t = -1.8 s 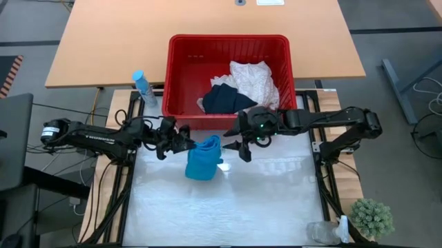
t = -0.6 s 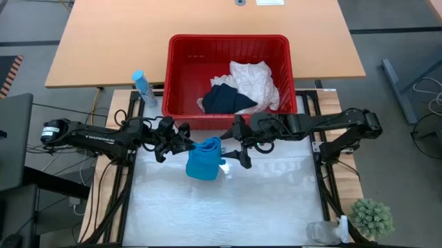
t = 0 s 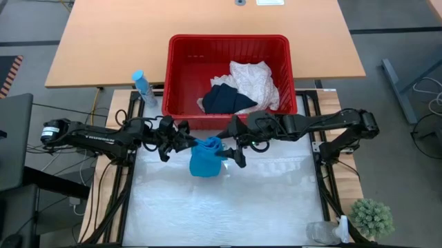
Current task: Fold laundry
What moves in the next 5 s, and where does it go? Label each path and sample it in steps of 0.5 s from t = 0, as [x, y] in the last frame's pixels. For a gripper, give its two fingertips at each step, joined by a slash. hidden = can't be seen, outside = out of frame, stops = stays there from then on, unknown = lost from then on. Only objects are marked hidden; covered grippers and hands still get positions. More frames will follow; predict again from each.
blue cloth: [207, 157] [212, 152] [216, 146] [216, 143] [215, 149] [216, 153] [217, 158] [219, 161] [222, 163] [224, 159] [228, 152]
robot's left gripper: [198, 141]/[197, 142] [200, 140]/[200, 140] [203, 129]/[203, 130] [206, 152]/[205, 153] [204, 154]/[204, 155] [203, 128]/[203, 129] [203, 161]/[203, 162] [201, 178]/[200, 179] [207, 164]/[207, 165] [212, 156]/[212, 157] [219, 148]/[220, 149]
robot's right gripper: [215, 154]/[215, 138] [216, 143]/[217, 140] [218, 126]/[219, 125] [214, 146]/[215, 145] [214, 154]/[215, 152] [213, 129]/[214, 127] [214, 165]/[214, 163] [216, 182]/[216, 180] [219, 177]/[220, 176] [227, 170]/[228, 169] [236, 160]/[237, 160]

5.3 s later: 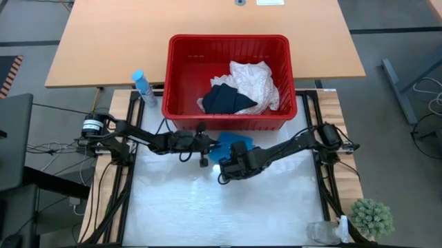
blue cloth: [231, 148] [234, 145] [236, 144] stops
robot's left gripper: [220, 142]/[221, 143] [227, 139]/[227, 140] [229, 136]/[229, 137] [226, 128]/[227, 131] [225, 125]/[227, 129] [223, 130]/[224, 134] [222, 137]/[222, 142] [216, 136]/[215, 140] stops
robot's right gripper: [236, 156]/[237, 155] [242, 151]/[244, 151] [245, 148]/[247, 147] [246, 148]/[249, 147] [245, 147]/[254, 144] [244, 137]/[252, 132] [236, 146]/[243, 140] [244, 143]/[246, 142] [245, 137]/[246, 136] [243, 131]/[244, 130] [242, 146]/[242, 146]

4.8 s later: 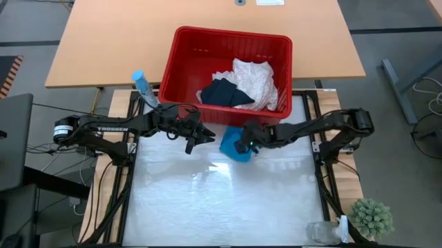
blue cloth: [238, 143] [239, 141] [239, 141] [239, 141] [239, 141] [239, 141] [238, 141] [238, 139] [237, 136] stops
robot's right gripper: [241, 138]/[241, 138] [244, 144]/[245, 144] [241, 134]/[242, 134] [245, 143]/[248, 141] [250, 141]/[259, 138] [249, 141]/[259, 138] [248, 142]/[255, 139] [248, 141]/[249, 141] [246, 130]/[247, 130] [245, 127]/[248, 126] [245, 125]/[251, 123]

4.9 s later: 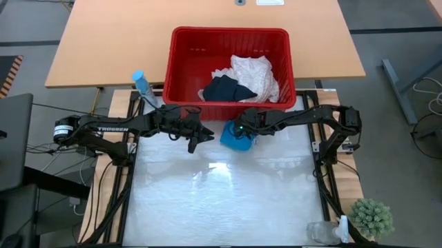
blue cloth: [238, 135] [238, 135] [237, 136] [239, 135] [267, 141] [264, 139] stops
red plastic laundry basket: [230, 73] [230, 73] [230, 73] [230, 73] [230, 73] [230, 73] [230, 73] [230, 73] [229, 69] [228, 64] [229, 61]
dark navy garment: [227, 90] [227, 90] [227, 90] [227, 90] [227, 90] [227, 90] [227, 90] [227, 90] [226, 86] [225, 81] [226, 77]
white patterned garment: [249, 79] [249, 79] [249, 79] [249, 79] [249, 79] [249, 79] [249, 79] [249, 79] [248, 76] [248, 71] [248, 68]
robot's left gripper: [214, 133]/[214, 137] [213, 134]/[214, 138] [213, 133]/[214, 136] [211, 134]/[212, 138] [209, 133]/[210, 137] [206, 131]/[208, 135] [206, 131]/[208, 134] [206, 129]/[207, 133] [203, 121]/[205, 125] [196, 110]/[198, 113] [199, 114]/[202, 117]
robot's right gripper: [245, 125]/[251, 123] [241, 127]/[246, 124] [242, 138]/[242, 138] [244, 140]/[245, 140] [276, 144]/[277, 144] [274, 142]/[274, 141] [266, 144]/[268, 143] [264, 130]/[269, 128] [255, 116]/[259, 115] [250, 106]/[253, 105] [253, 98]/[256, 97]

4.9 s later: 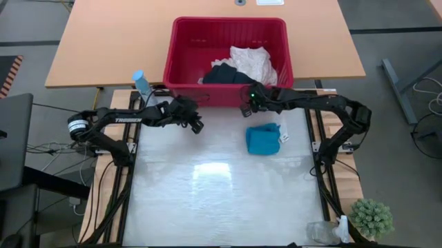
blue cloth: [263, 139] [263, 139] [263, 139] [263, 139] [263, 139] [265, 136] [267, 134] [284, 125] [285, 118] [286, 117] [288, 116]
robot's left gripper: [199, 114]/[202, 117] [200, 115]/[202, 118] [207, 124]/[208, 126] [191, 100]/[191, 100] [170, 104]/[170, 104] [174, 105]/[174, 105] [175, 105]/[175, 105] [175, 106]/[175, 106] [175, 107]/[175, 107] [177, 108]/[177, 108] [184, 110]/[184, 110]
robot's right gripper: [252, 101]/[255, 99] [249, 102]/[252, 101] [257, 124]/[258, 123] [248, 125]/[249, 125] [260, 133]/[260, 133] [266, 141]/[266, 140] [273, 137]/[273, 137] [288, 126]/[288, 126] [288, 111]/[288, 111] [279, 123]/[279, 123] [277, 129]/[278, 129]

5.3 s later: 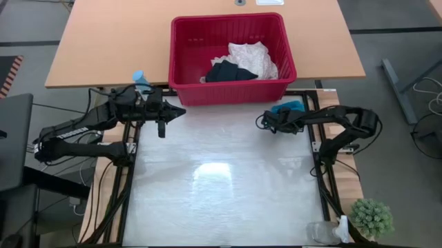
red plastic laundry basket: [231, 59] [231, 59] [231, 59] [231, 59] [229, 59] [226, 57] [224, 56] [224, 57] [225, 59] [225, 64] [226, 69]
dark navy garment: [229, 74] [229, 74] [229, 74] [229, 74] [227, 74] [223, 72] [222, 72] [222, 72] [222, 75] [222, 80] [222, 84]
white patterned garment: [248, 63] [248, 63] [248, 63] [248, 63] [246, 63] [243, 62] [241, 61] [241, 61] [241, 63] [242, 69] [244, 75]
robot's left gripper: [186, 111]/[186, 111] [185, 109]/[185, 109] [178, 88]/[178, 88] [177, 85]/[177, 85] [182, 81]/[182, 81] [174, 68]/[174, 68] [181, 71]/[181, 71] [184, 78]/[184, 78] [184, 90]/[184, 90] [182, 91]/[182, 91] [178, 81]/[180, 82]
robot's right gripper: [282, 124]/[282, 124] [279, 119]/[279, 119] [267, 107]/[267, 107] [299, 72]/[300, 72] [294, 71]/[295, 71] [286, 73]/[286, 73] [282, 56]/[282, 56] [270, 66]/[270, 66] [264, 78]/[264, 78] [257, 82]/[258, 81] [247, 60]/[250, 59]

